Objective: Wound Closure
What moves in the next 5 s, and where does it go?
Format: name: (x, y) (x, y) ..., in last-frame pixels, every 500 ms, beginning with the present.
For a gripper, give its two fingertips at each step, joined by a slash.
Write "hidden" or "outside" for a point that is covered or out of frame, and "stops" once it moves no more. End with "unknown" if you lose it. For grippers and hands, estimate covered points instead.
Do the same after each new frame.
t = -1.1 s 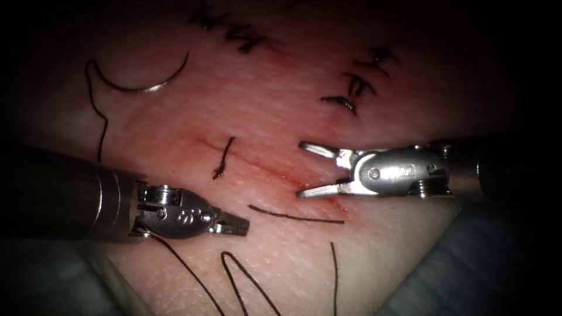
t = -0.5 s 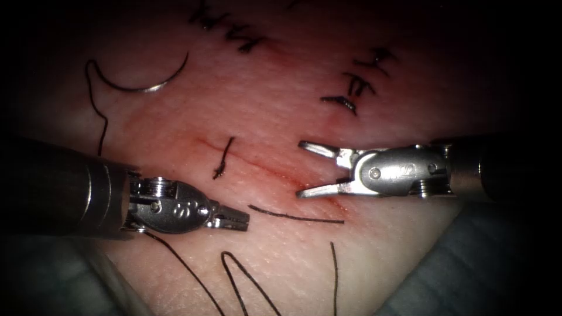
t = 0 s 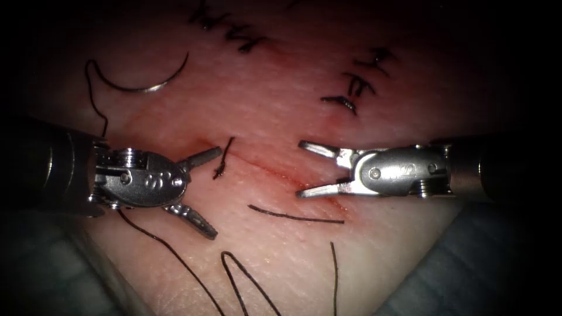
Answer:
curved suture needle: (146, 85) (146, 85) (146, 85) (146, 85) (146, 85) (146, 85) (148, 87) (151, 82) (153, 68) (153, 50) (145, 52)
black suture thread: (123, 211) (123, 211) (123, 211) (123, 211) (123, 211) (123, 211) (123, 211) (126, 208) (134, 192) (133, 179) (132, 173)
left gripper: (220, 151)/(215, 236) (191, 106)/(198, 187) (179, 68)/(196, 135) (175, 52)/(199, 104) (168, 56)/(195, 94) (168, 65)/(192, 93) (171, 76)/(191, 100) (183, 80)/(193, 96) (185, 74)/(189, 83) (190, 56)/(191, 65) (187, 64)/(188, 77)
right gripper: (299, 144)/(296, 194) (299, 144)/(296, 194) (297, 146)/(295, 196) (295, 147)/(293, 198) (292, 150)/(290, 201) (290, 152)/(288, 202) (290, 154)/(287, 205) (290, 155)/(286, 205) (290, 155)/(286, 205) (292, 155)/(288, 206) (296, 154)/(292, 205)

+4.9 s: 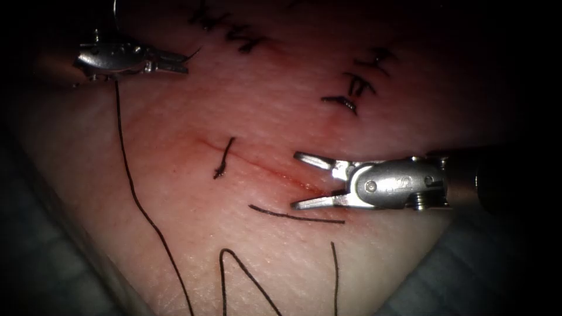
curved suture needle: (146, 48) (144, 67) (167, 106) (202, 141) (234, 159) (254, 165) (271, 171) (283, 175) (290, 176) (295, 176) (299, 176)
black suture thread: (132, 174) (132, 170) (134, 168) (140, 169) (147, 169) (153, 170) (158, 168) (161, 167) (163, 167) stops
left gripper: (187, 59)/(188, 71) (189, 83)/(188, 98) (215, 134)/(211, 150) (246, 176)/(240, 193) (270, 203)/(261, 219) (282, 217)/(273, 232) (296, 226)/(286, 239) (307, 231)/(297, 243) (315, 234)/(304, 246) (321, 235)/(310, 248) (324, 236)/(313, 250)
right gripper: (295, 155)/(292, 206) (298, 147)/(293, 197) (305, 138)/(301, 188) (310, 130)/(306, 179) (312, 127)/(312, 173) (309, 126)/(314, 169) (301, 124)/(309, 164) (284, 124)/(295, 161) (269, 126)/(280, 162) (259, 131)/(269, 167) (263, 138)/(267, 151)

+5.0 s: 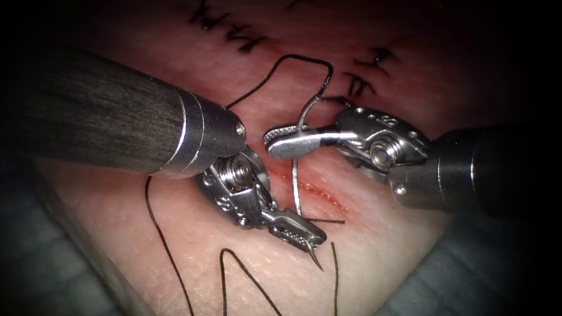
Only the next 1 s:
curved suture needle: (299, 176) (304, 170) (320, 161)
left gripper: (324, 236)/(313, 250) (331, 186)/(288, 252) (286, 176)/(252, 251)
right gripper: (263, 138)/(267, 151) (269, 128)/(272, 140) (288, 121)/(292, 133)

